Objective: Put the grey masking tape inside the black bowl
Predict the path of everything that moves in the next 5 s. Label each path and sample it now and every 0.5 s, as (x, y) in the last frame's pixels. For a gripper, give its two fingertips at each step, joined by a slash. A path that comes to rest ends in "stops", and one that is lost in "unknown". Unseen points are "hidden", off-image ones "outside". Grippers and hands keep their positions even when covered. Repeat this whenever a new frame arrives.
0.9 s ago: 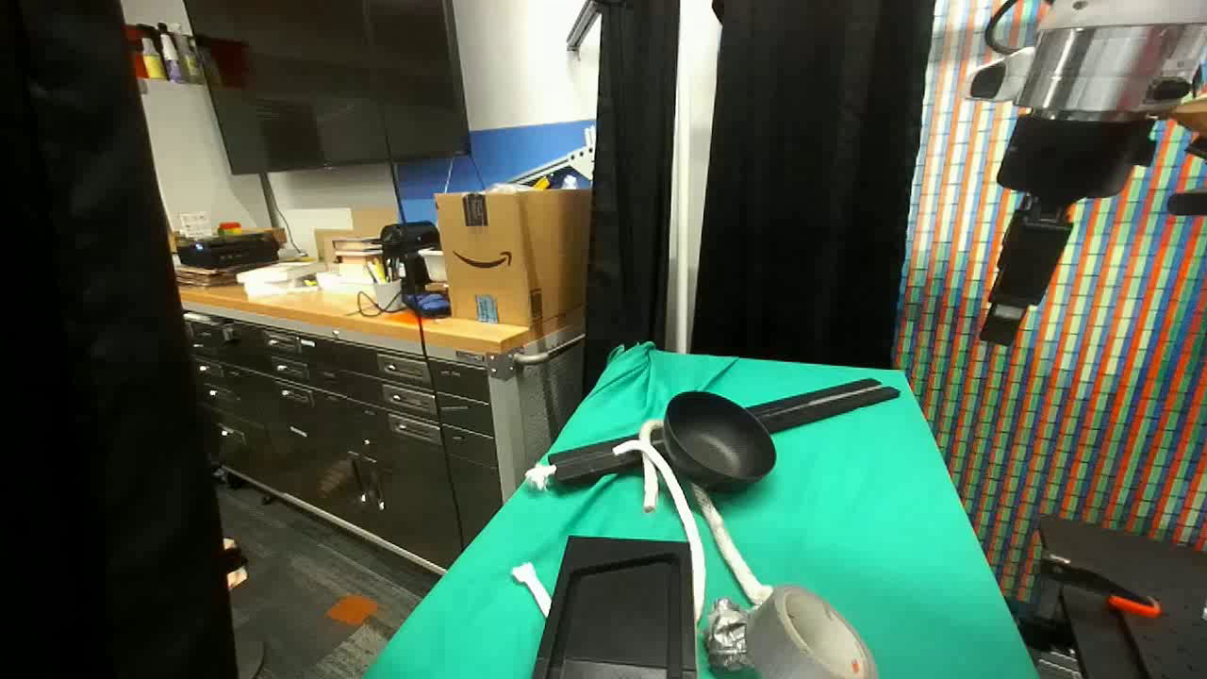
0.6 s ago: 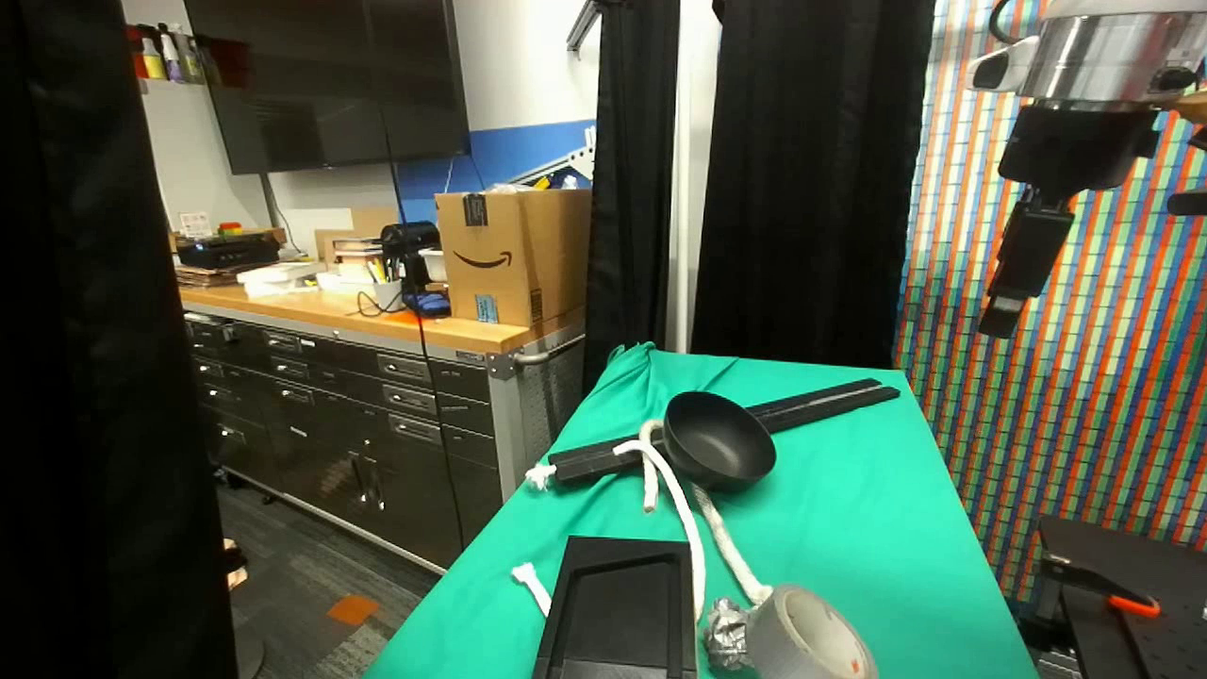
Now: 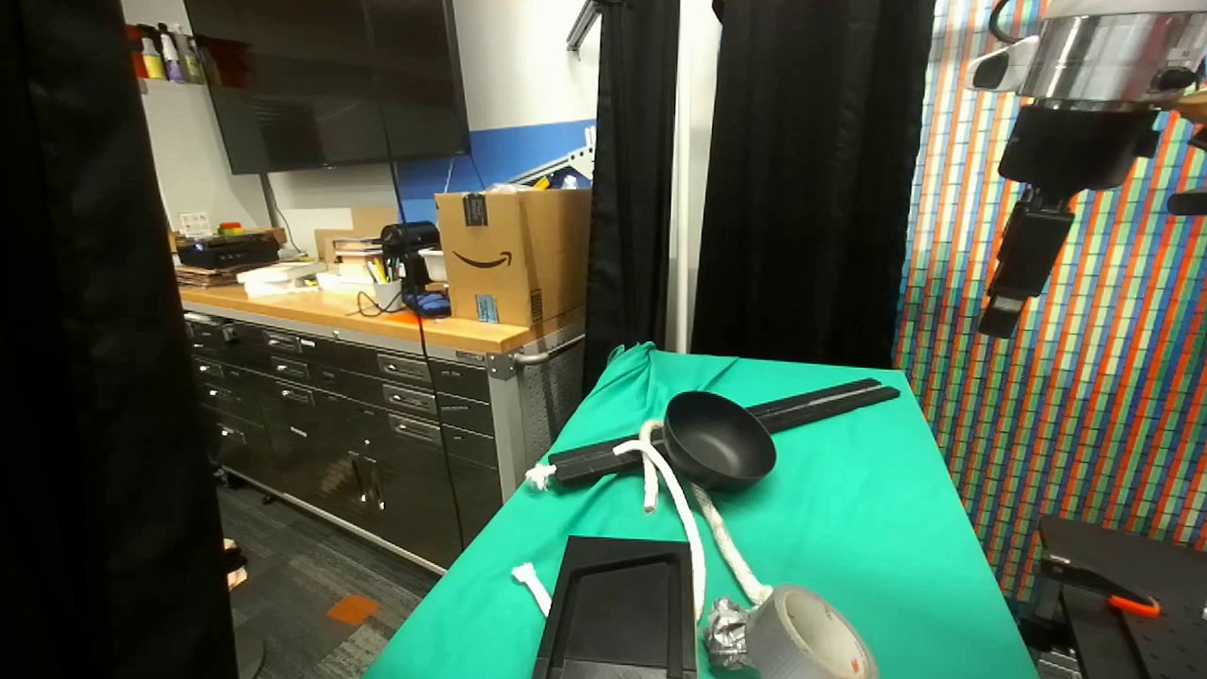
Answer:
gripper: (996, 296)/(990, 332) (994, 303)/(988, 339) (962, 330)/(950, 362) (943, 377)/(908, 399) (942, 482)/(885, 495) (889, 539)/(839, 560) (859, 592)/(846, 653) (825, 563)/(831, 624) (814, 557)/(824, 617) (819, 593)/(842, 668) (815, 592)/(837, 667)

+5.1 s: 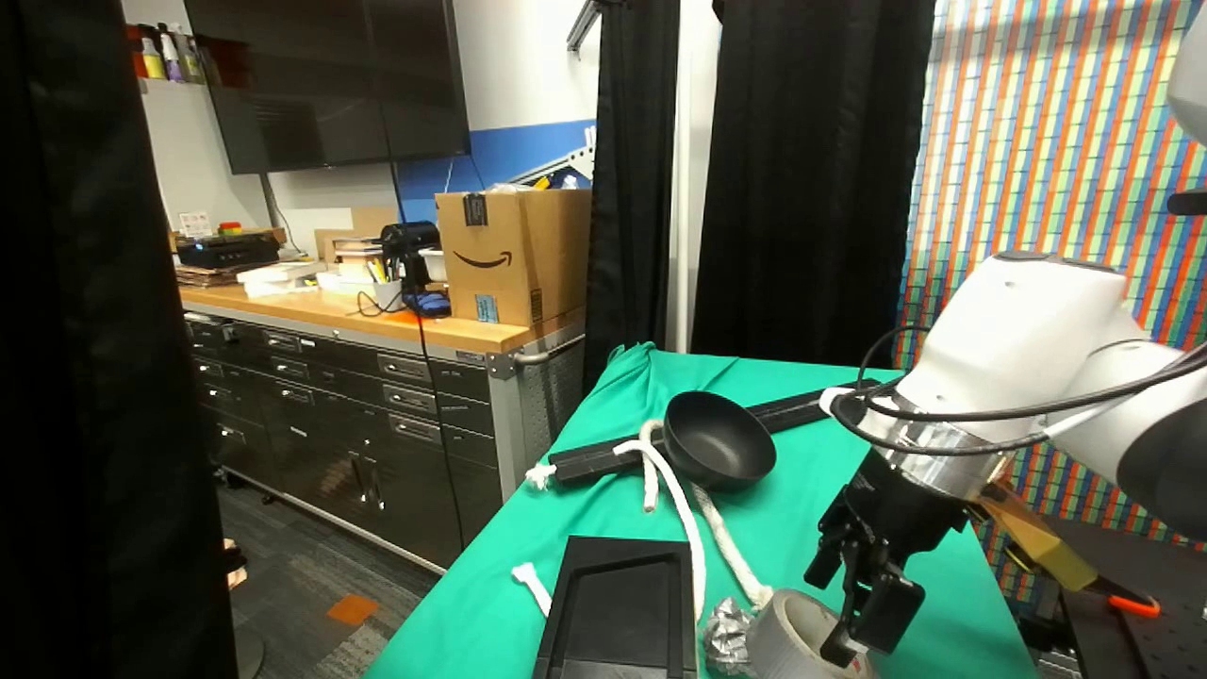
grey tape roll: (811, 649) (811, 649) (805, 661) (806, 657) (816, 627) (840, 524) (847, 395) (804, 375) (762, 356) (737, 353) (732, 376)
crumpled silver wad: (730, 634) (730, 634) (728, 640) (729, 637) (737, 612) (759, 560) (778, 536) (769, 539) (759, 542) stops
gripper: (813, 590)/(833, 663) (804, 604)/(816, 648) (804, 619)/(807, 630) (804, 619)/(806, 629) (810, 593)/(812, 603) (847, 482)/(847, 489) (868, 349)/(865, 353) (827, 320)/(823, 322) (774, 326)/(769, 328) (761, 330)/(755, 333) (753, 357)/(747, 359)

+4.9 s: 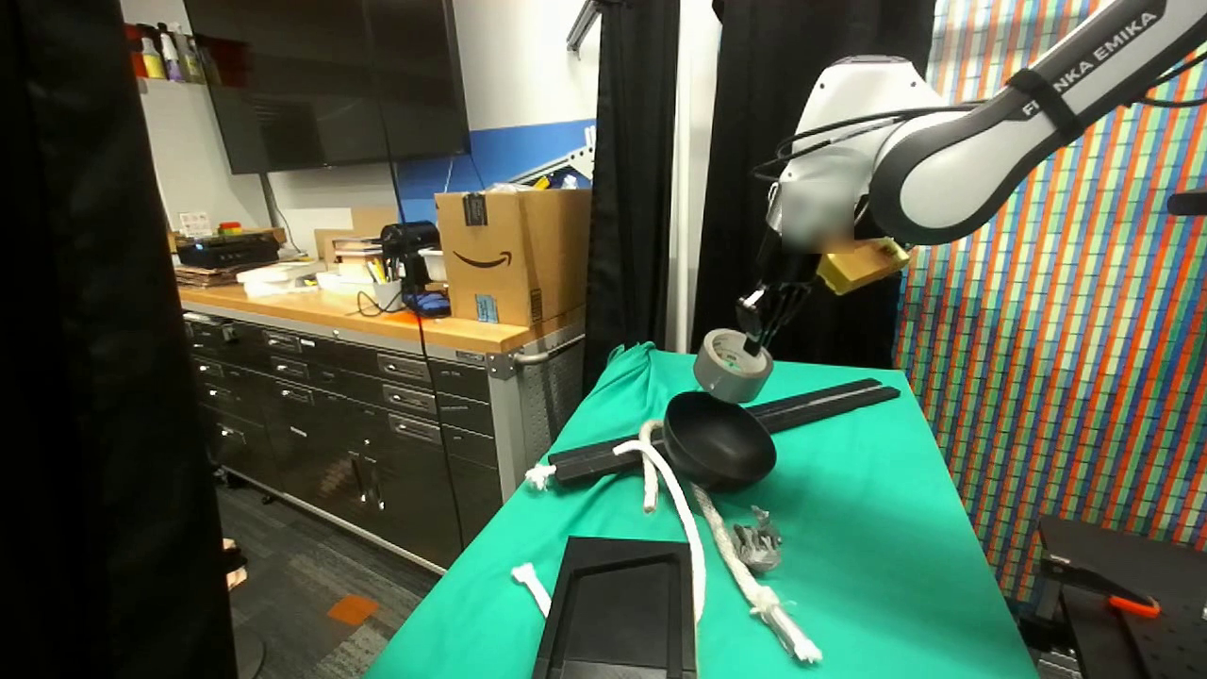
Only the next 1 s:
grey tape roll: (734, 366) (729, 405) (725, 444)
gripper: (756, 349)/(750, 352) (747, 365)/(735, 371) (753, 355)/(721, 370)

